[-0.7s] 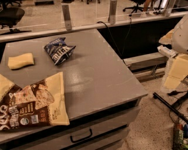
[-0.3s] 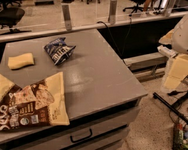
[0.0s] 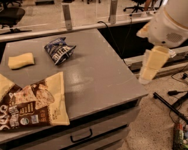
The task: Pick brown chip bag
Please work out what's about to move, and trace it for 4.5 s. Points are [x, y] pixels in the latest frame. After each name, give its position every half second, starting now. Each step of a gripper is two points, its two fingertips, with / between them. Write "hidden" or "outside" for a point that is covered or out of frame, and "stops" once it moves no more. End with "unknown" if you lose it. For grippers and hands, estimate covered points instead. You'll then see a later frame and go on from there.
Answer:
brown chip bag: [32, 103] [32, 103] [32, 103] [32, 103] [32, 103] [32, 103] [31, 103] [30, 104] [32, 97] [34, 86]
robot gripper: [143, 83]/[137, 35] [105, 71]/[96, 22] [87, 73]/[75, 27] [79, 83]/[64, 41] [67, 96]/[51, 58] [57, 103]/[41, 68] [51, 106]/[38, 80] [45, 107]/[39, 92] [45, 100]/[43, 91] [49, 88]/[48, 83]

